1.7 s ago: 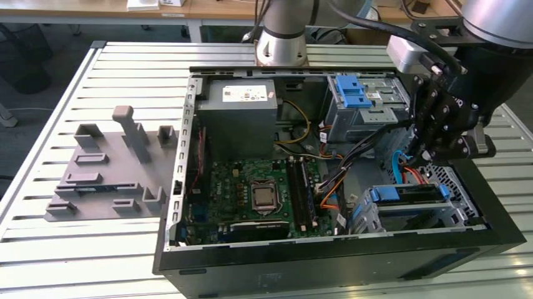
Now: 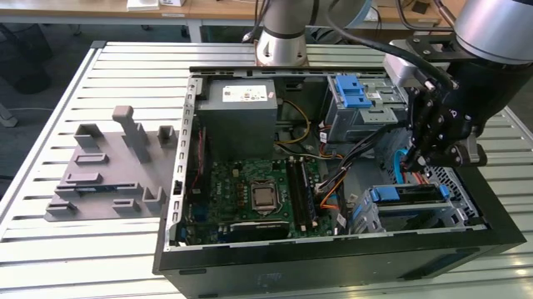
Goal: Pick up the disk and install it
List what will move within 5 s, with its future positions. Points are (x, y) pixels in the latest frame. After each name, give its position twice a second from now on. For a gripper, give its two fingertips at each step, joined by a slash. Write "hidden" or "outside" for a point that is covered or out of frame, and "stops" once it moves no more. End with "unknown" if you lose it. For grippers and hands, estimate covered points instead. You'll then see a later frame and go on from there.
black robot gripper: (401, 166)/(407, 171) (401, 169)/(407, 174) (402, 172)/(408, 177) (403, 176)/(409, 181) (403, 178)/(409, 183) (403, 181)/(409, 186) (403, 182)/(409, 187) (403, 185)/(409, 190) stops

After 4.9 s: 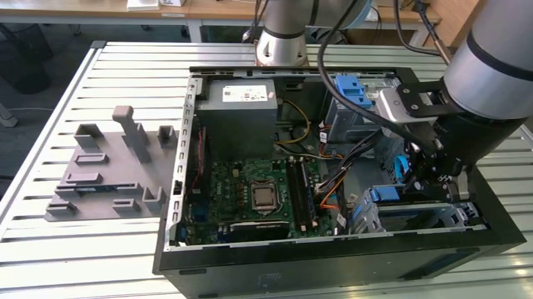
black robot gripper: (404, 188)/(410, 193) (404, 188)/(410, 193) (405, 188)/(411, 193) (405, 188)/(411, 193) (404, 187)/(411, 193) (403, 185)/(412, 194) (402, 182)/(414, 194) (400, 180)/(416, 195) (399, 177)/(417, 197) stops

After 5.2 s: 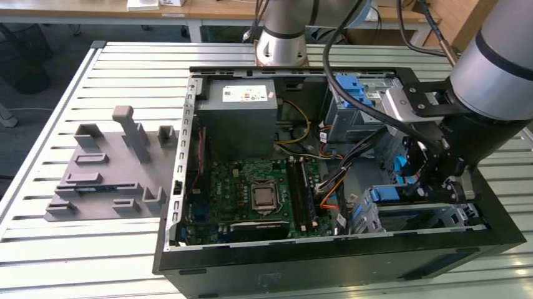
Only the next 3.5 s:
black robot gripper: (398, 173)/(421, 199) (399, 172)/(422, 198) (400, 171)/(423, 197) (401, 171)/(424, 197) (402, 169)/(426, 195) (402, 169)/(426, 194) (405, 176)/(420, 189) (407, 180)/(416, 187)

